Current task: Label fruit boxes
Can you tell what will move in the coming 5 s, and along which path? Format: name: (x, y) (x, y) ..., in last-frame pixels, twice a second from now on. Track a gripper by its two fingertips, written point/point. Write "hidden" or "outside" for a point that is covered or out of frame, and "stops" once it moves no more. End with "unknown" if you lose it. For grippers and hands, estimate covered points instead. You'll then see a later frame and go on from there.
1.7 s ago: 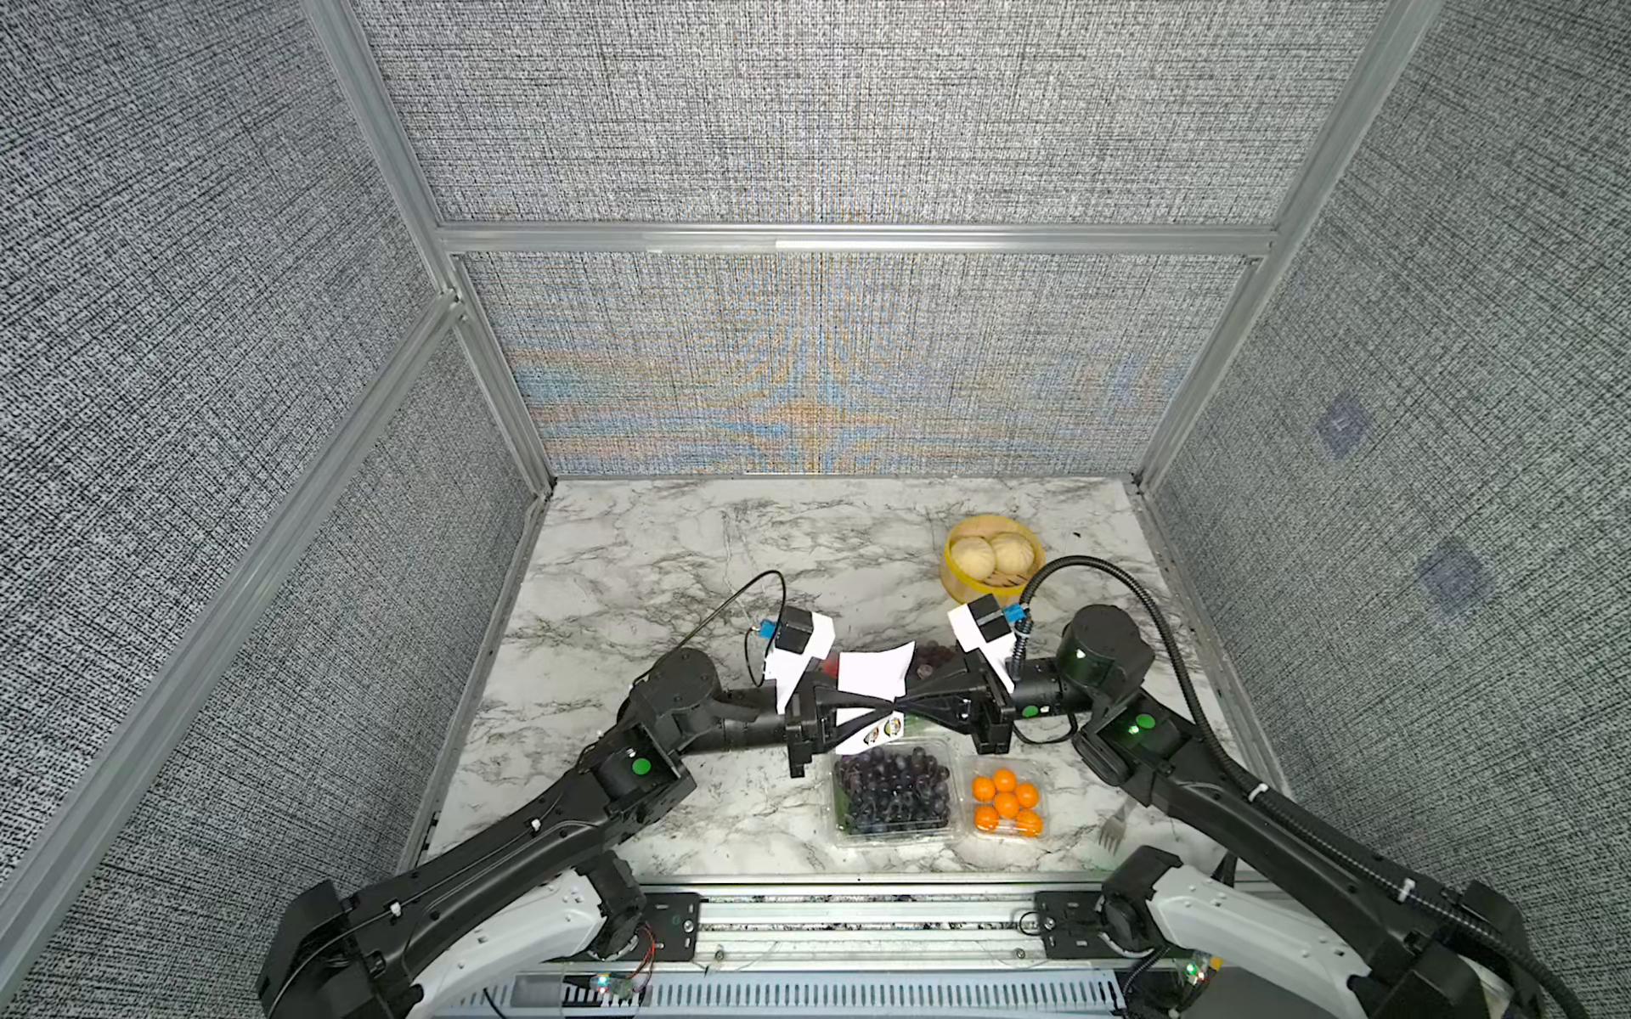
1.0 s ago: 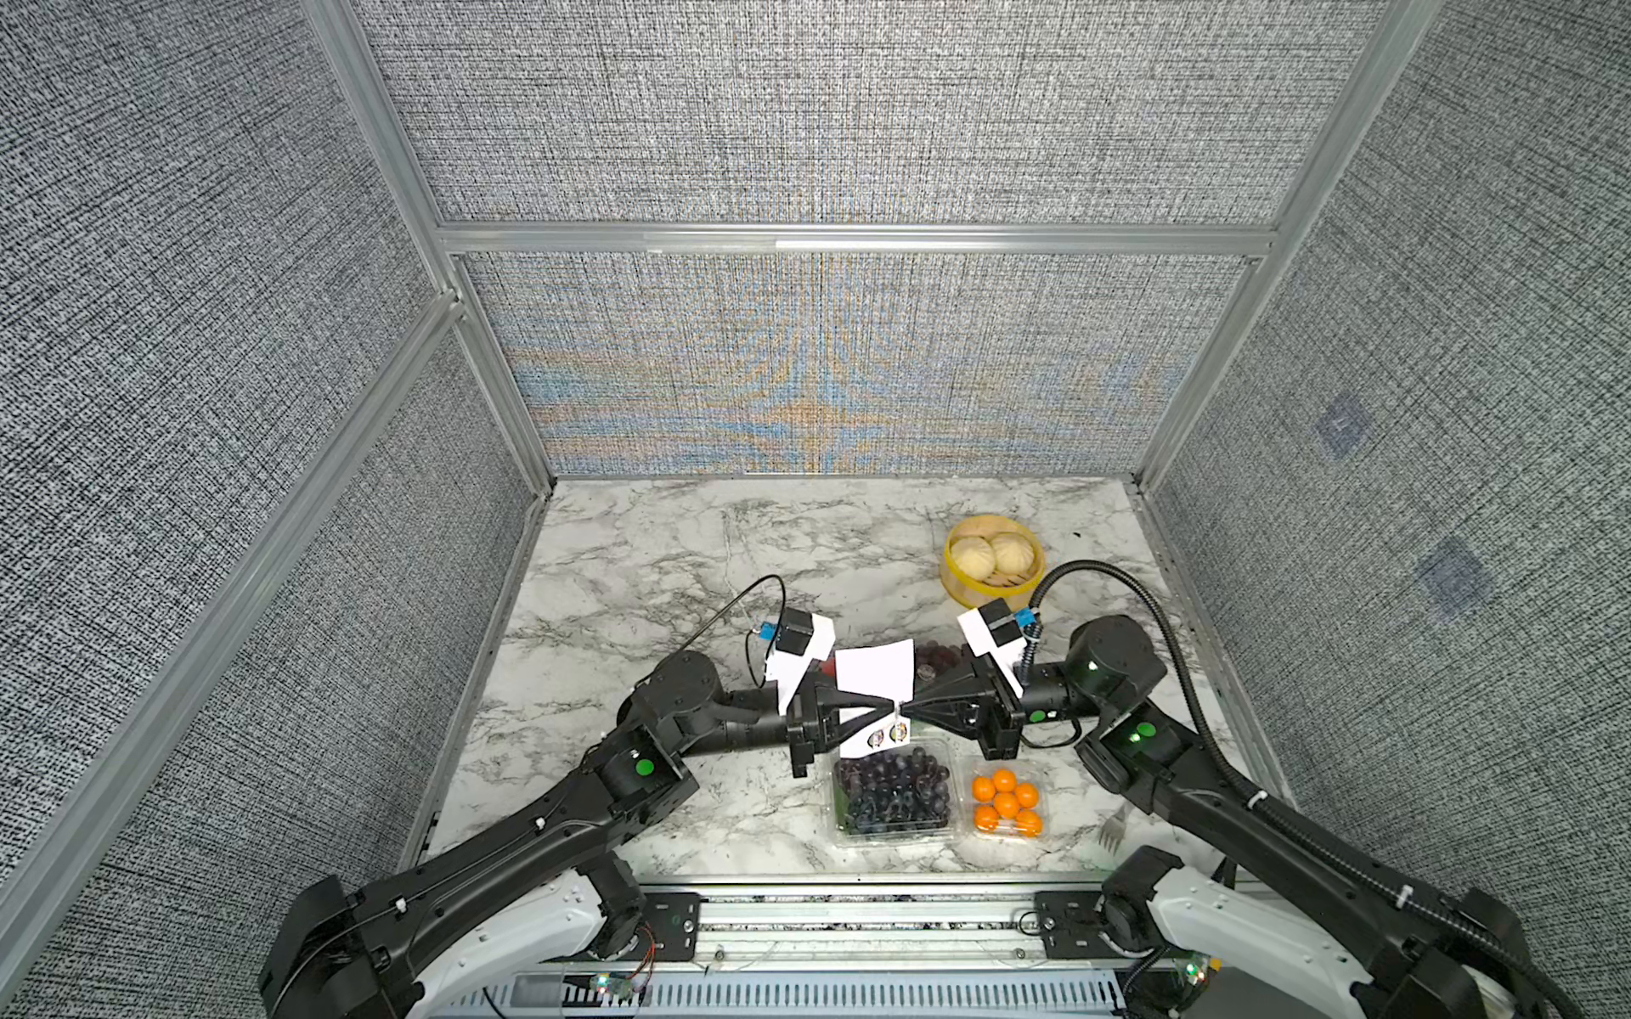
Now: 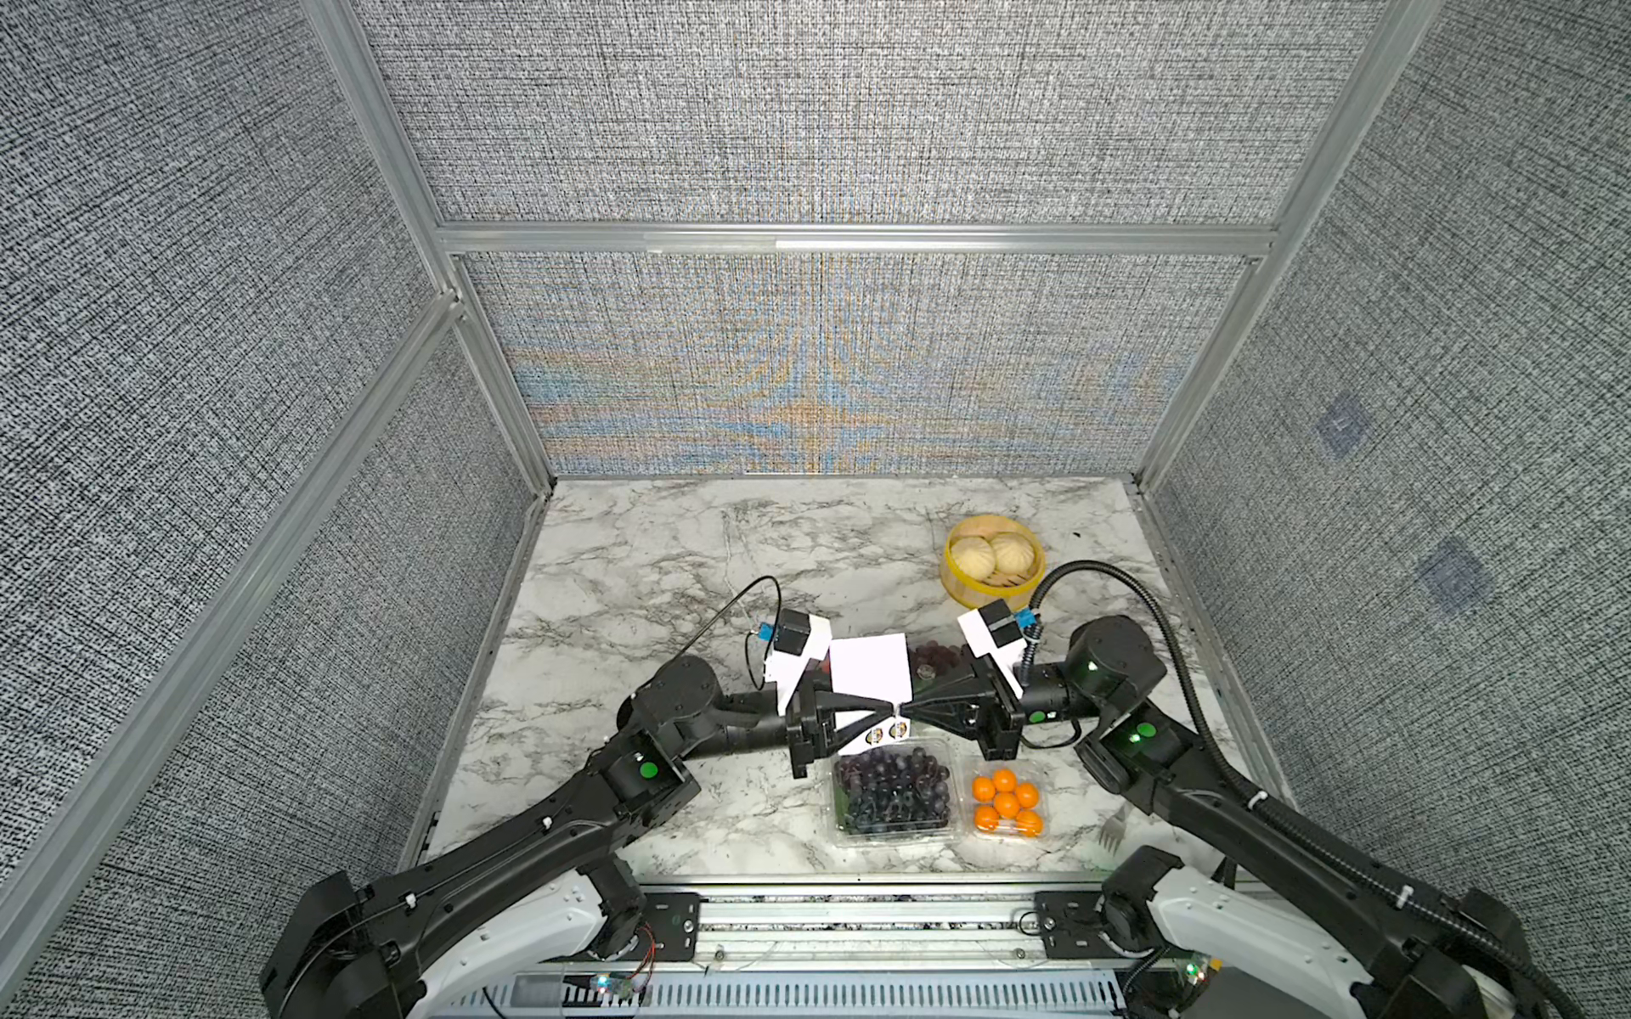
white sticker sheet: (872, 693) (873, 687) (868, 684) (859, 680) (857, 678) (861, 679) (861, 679) (845, 658) (828, 629) stops
round fruit sticker: (897, 708) (899, 705) (895, 702) (886, 696) (882, 693) (889, 696) (888, 694) (869, 671) (849, 645) stops
round fruit sticker: (897, 729) (897, 725) (892, 722) (885, 716) (882, 714) (885, 716) (883, 712) (864, 691) (844, 662) (844, 662) hidden
robot's left gripper: (889, 701)/(891, 709) (898, 699)/(900, 707) (894, 706)/(894, 707) (880, 699)/(881, 701) (880, 695)/(880, 696) (880, 697)/(883, 705) (869, 691)/(871, 696) (846, 662)/(847, 664) (838, 644)/(839, 645) stops
robot's right gripper: (901, 708)/(900, 707) (902, 702)/(902, 701) (899, 701)/(899, 701) (898, 711)/(894, 694) (889, 731)/(881, 710) (881, 715)/(880, 713) (884, 718)/(884, 718) (887, 694)/(898, 654) (851, 659)/(872, 631) (847, 647)/(855, 636) (857, 646)/(857, 645)

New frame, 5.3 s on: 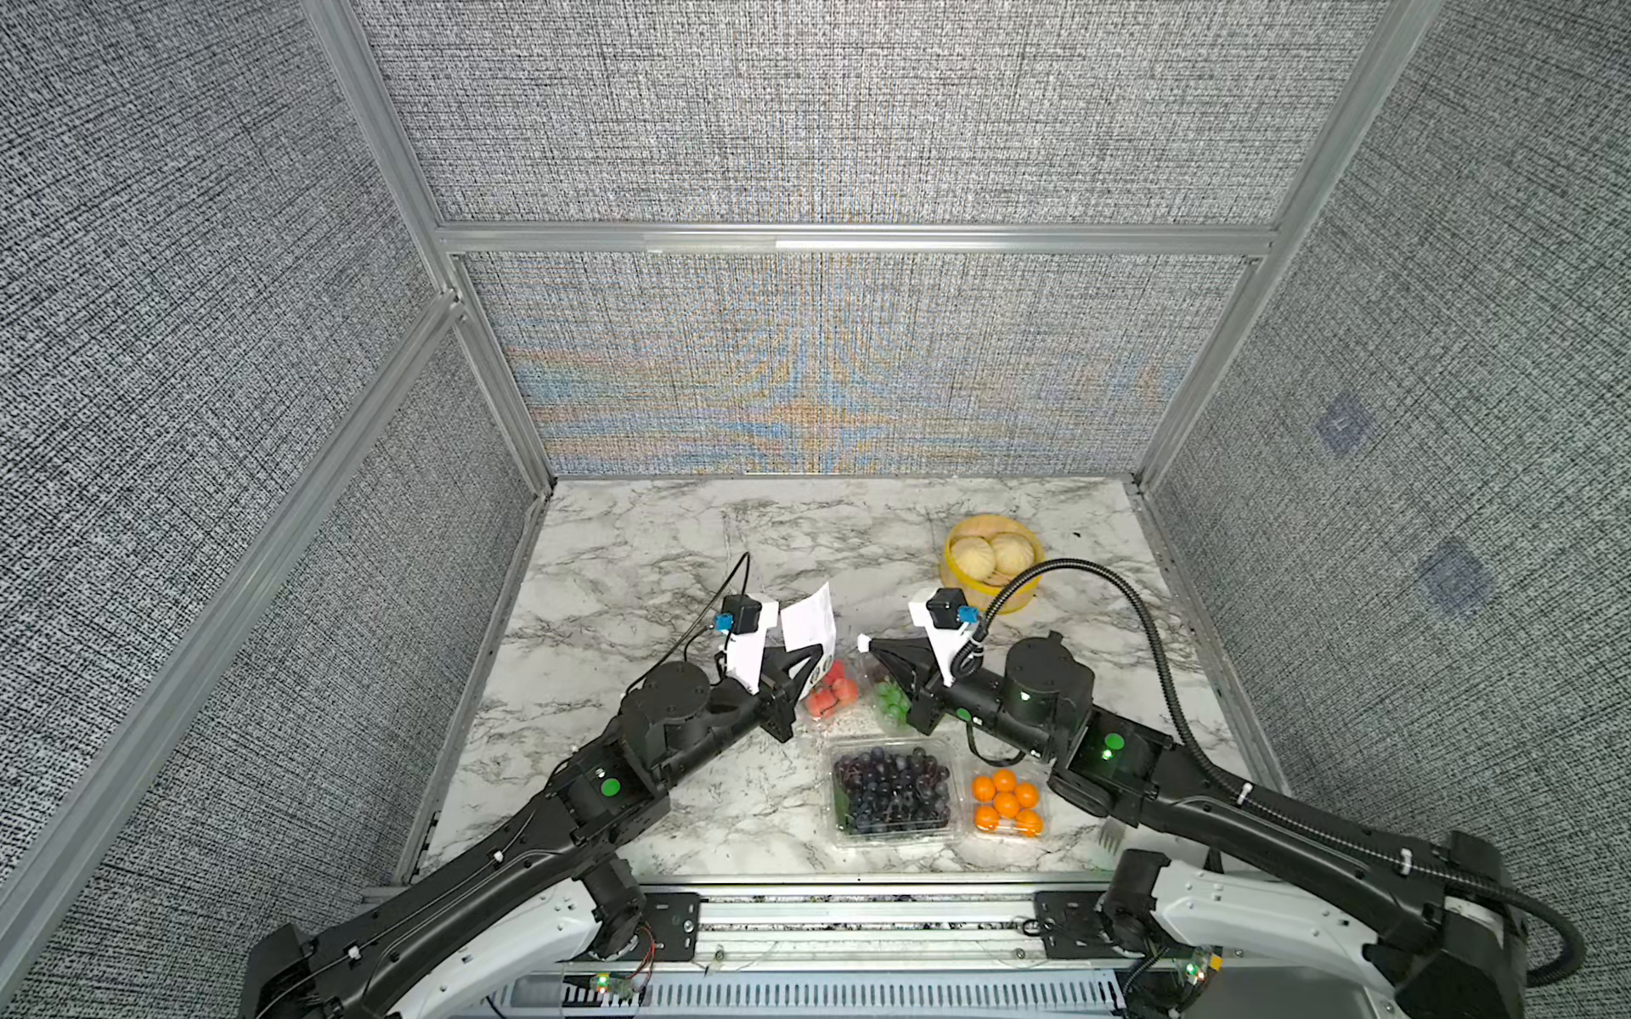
white sticker sheet: (810, 634) (789, 685) (777, 710) (767, 728) (757, 746) stops
robot's left gripper: (819, 647)/(821, 648) (803, 678)/(804, 679) (770, 728)/(771, 728) (770, 751)/(773, 751) (759, 756)/(767, 756) (748, 757)/(763, 757) (741, 751)/(770, 751) (738, 750)/(772, 750) (738, 749)/(772, 750) (729, 749)/(780, 750) (732, 755)/(787, 756)
robot's right gripper: (870, 645)/(870, 645) (864, 637)/(864, 636) (833, 659)/(833, 659) (828, 673)/(828, 673) (823, 686)/(823, 685) (816, 689)/(816, 689) (815, 688)/(817, 685) (816, 684)/(817, 684) (826, 678)/(826, 678) (817, 695)/(825, 684) (814, 690)/(823, 678)

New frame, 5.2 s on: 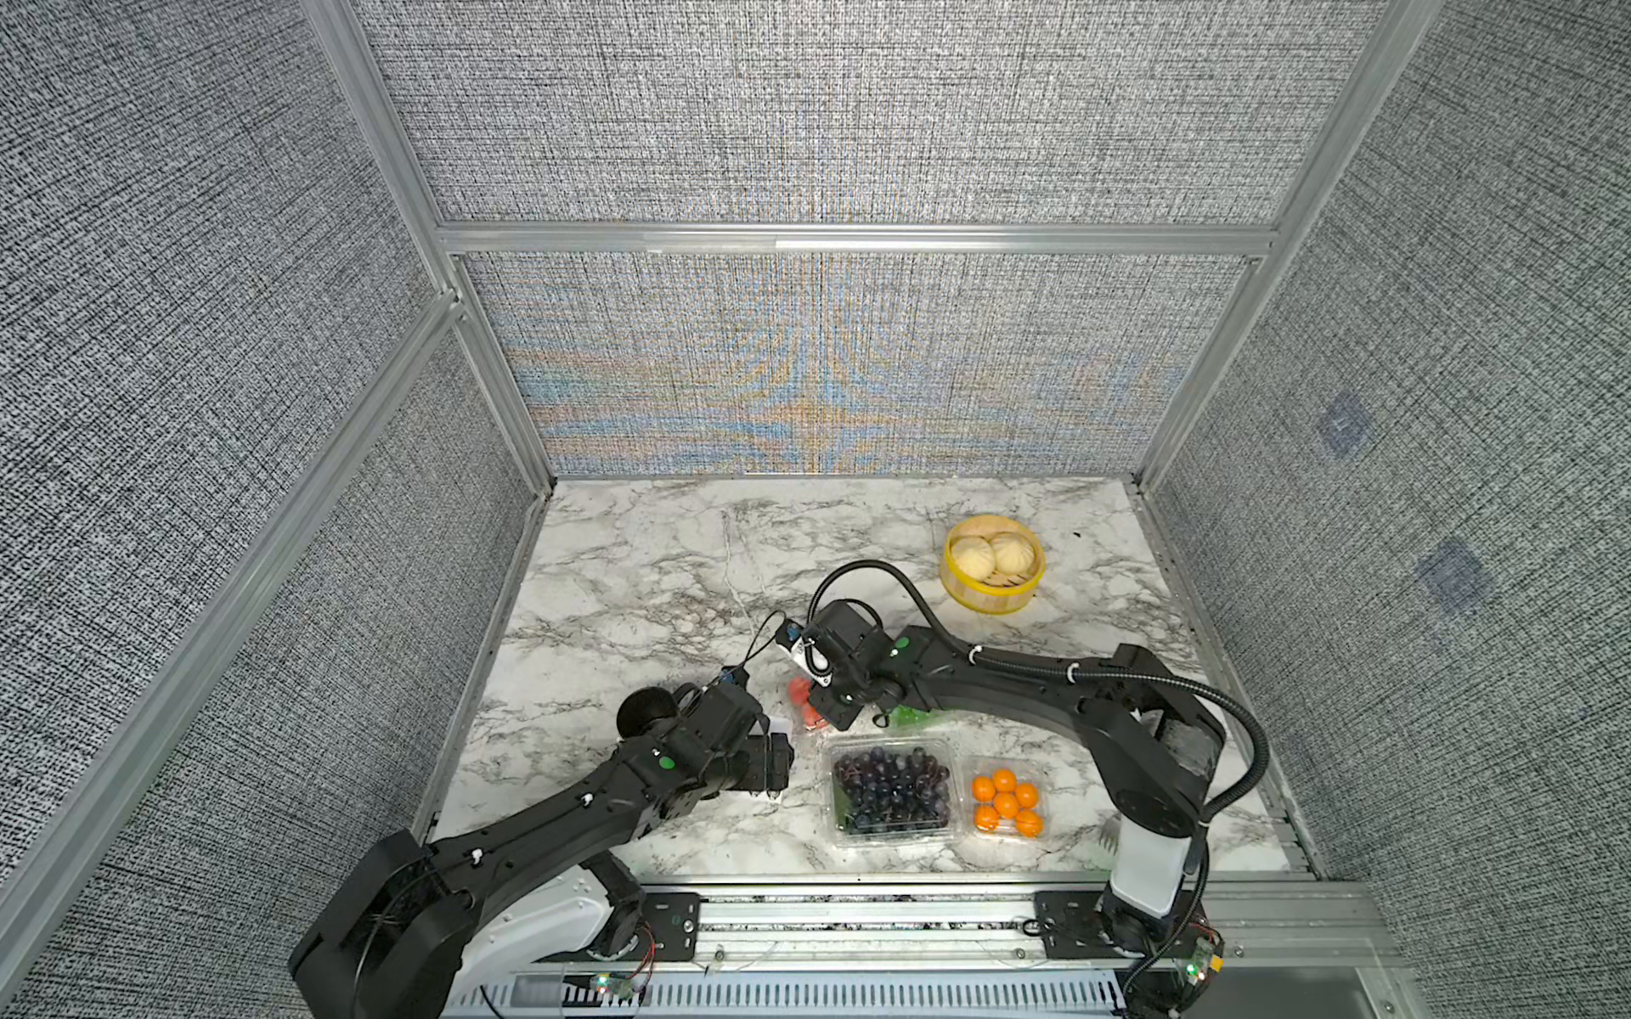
white sticker sheet: (762, 752) (762, 752) (762, 752) (762, 752) (760, 752) (766, 733) (796, 684) (812, 658) (832, 642) (900, 619) (902, 647)
round fruit sticker: hidden hidden hidden (770, 787) hidden hidden hidden hidden hidden (912, 665) (928, 691)
robot's left gripper: (736, 754)/(791, 756) (727, 762)/(784, 762) (732, 765)/(794, 769) (731, 760)/(782, 764) (736, 767)/(754, 768) (760, 747)/(761, 747) (794, 684)/(797, 685) (814, 650)/(818, 651) (812, 644)/(818, 646) (832, 632)/(876, 678) (870, 651)/(894, 703)
robot's right gripper: (815, 699)/(824, 687) (817, 698)/(828, 684) (822, 691)/(868, 644) (849, 692)/(898, 650) (866, 700)/(914, 656) (861, 706)/(906, 660) (852, 705)/(876, 670) (813, 704)/(827, 680) (808, 681)/(809, 679) (907, 662)/(907, 661) (923, 690)/(923, 689)

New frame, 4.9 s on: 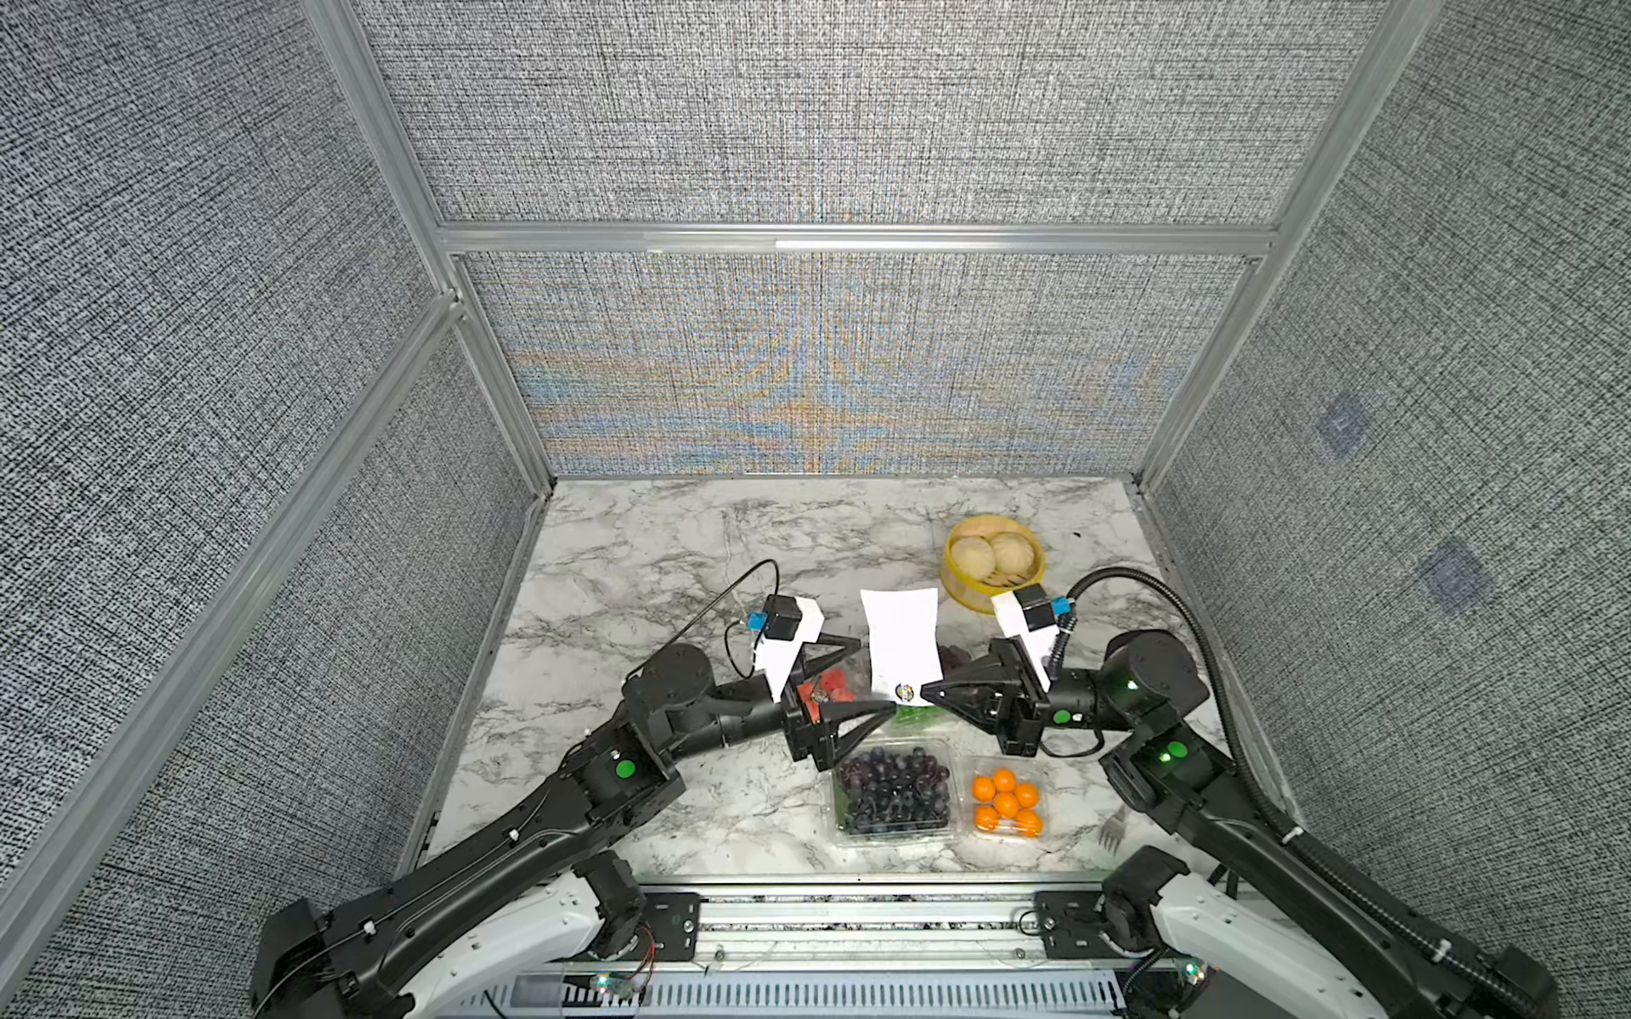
robot's left gripper: (861, 645)/(893, 704) (887, 676)/(893, 694) (889, 687)/(889, 689) (891, 701)/(892, 702) stops

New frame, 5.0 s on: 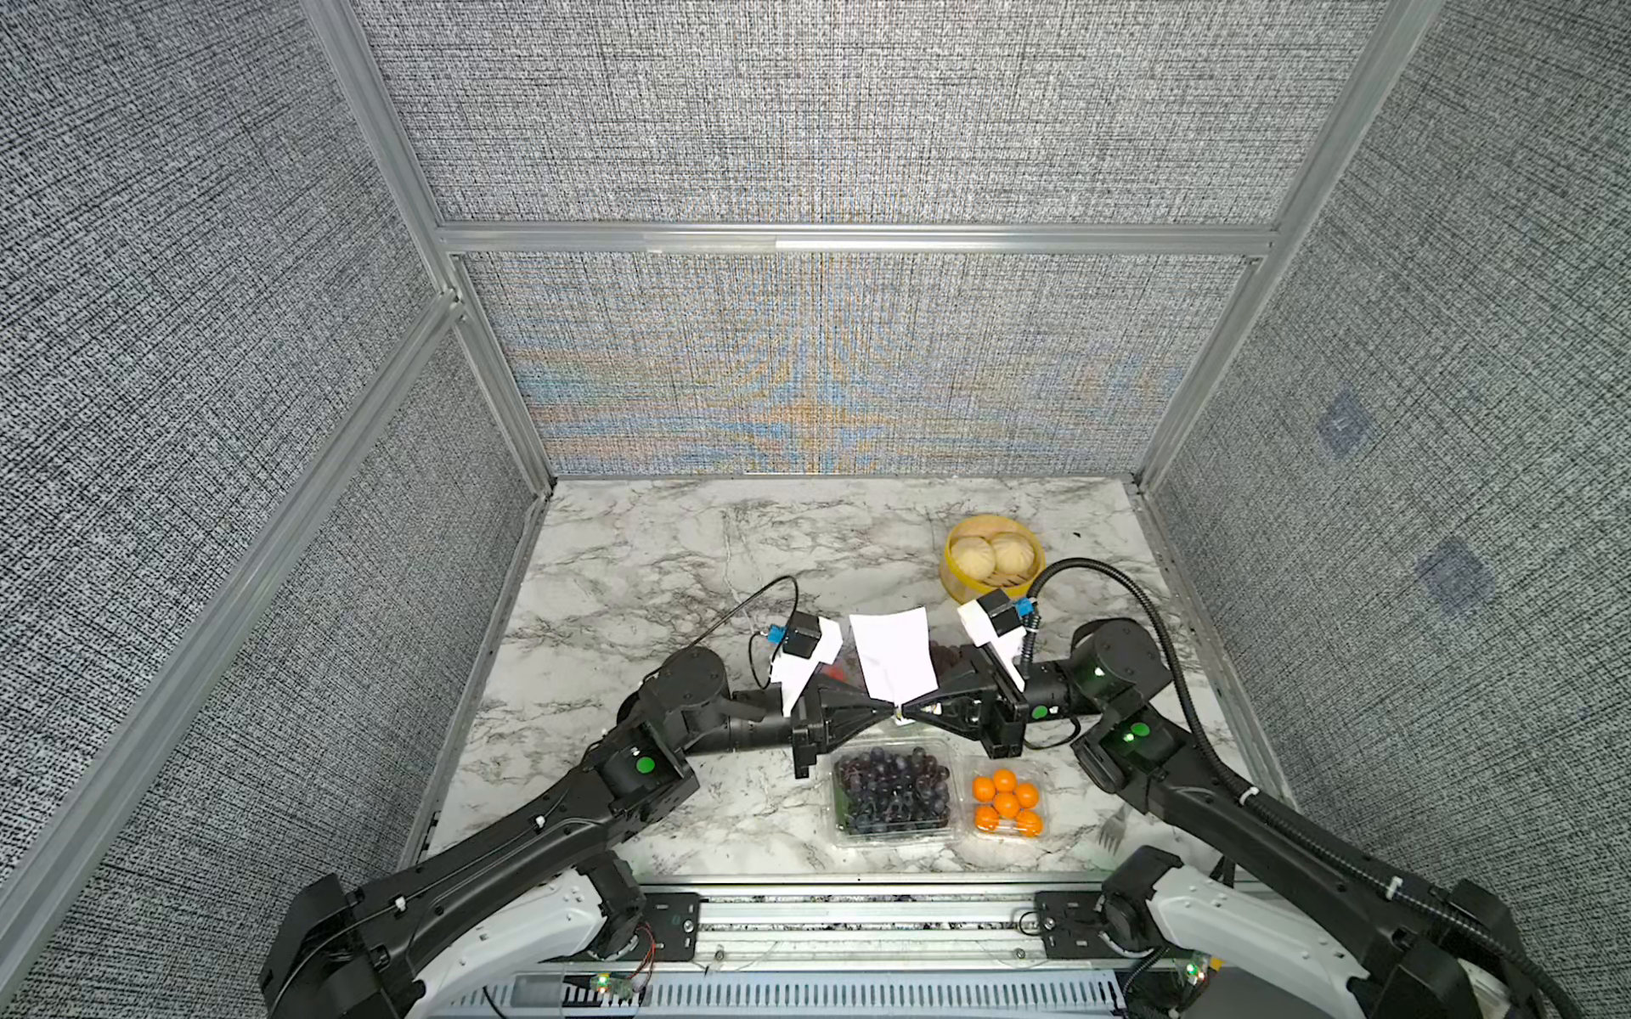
robot's left gripper: (892, 706)/(892, 707) (896, 711)/(897, 713) (898, 712)/(899, 713) (895, 704)/(895, 705) (888, 697)/(888, 698) (888, 695)/(893, 705) (887, 687)/(896, 708) (880, 686)/(895, 728) (861, 666)/(886, 714) (869, 662)/(885, 699) (883, 672)/(889, 687)

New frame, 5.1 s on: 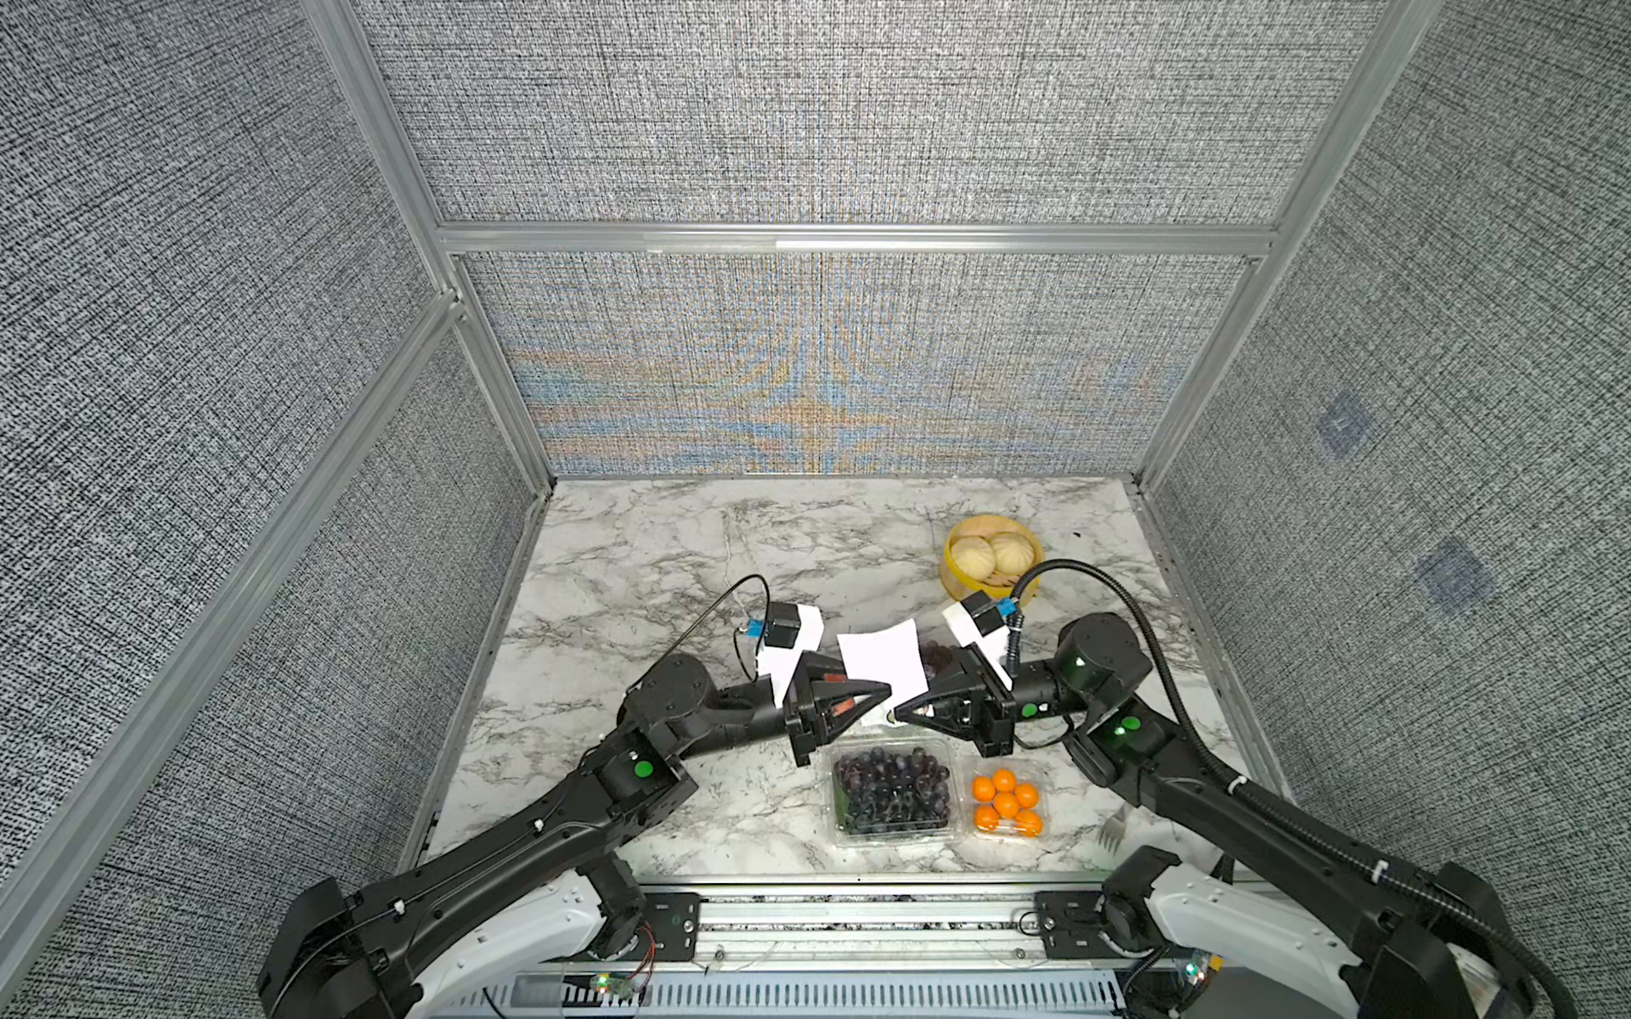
white sticker sheet: (884, 673) (874, 667) (845, 626) (839, 624) (841, 626) (843, 624) (839, 624) (827, 638) (796, 709) (772, 755) (774, 766)
round fruit sticker: (912, 708) (912, 698) (874, 647) (858, 649) (862, 646) (863, 649) (864, 645) (874, 647) hidden hidden hidden
robot's left gripper: (885, 675)/(889, 688) (884, 679)/(885, 682) (852, 633)/(854, 634) (852, 633)/(854, 635) (854, 636)/(856, 638) (855, 634)/(857, 635) (853, 634)/(855, 635) (840, 636)/(842, 636) (814, 725)/(815, 725) (792, 777)/(793, 778) (789, 781)/(791, 781)
robot's right gripper: (895, 711)/(895, 711) (903, 713)/(895, 688) (856, 695)/(890, 650) (848, 663)/(868, 641) (865, 653)/(868, 650) (852, 669)/(871, 648) (861, 651)/(862, 650) (882, 654)/(883, 653) (901, 718)/(901, 718) (908, 777)/(908, 776) (900, 787)/(900, 787)

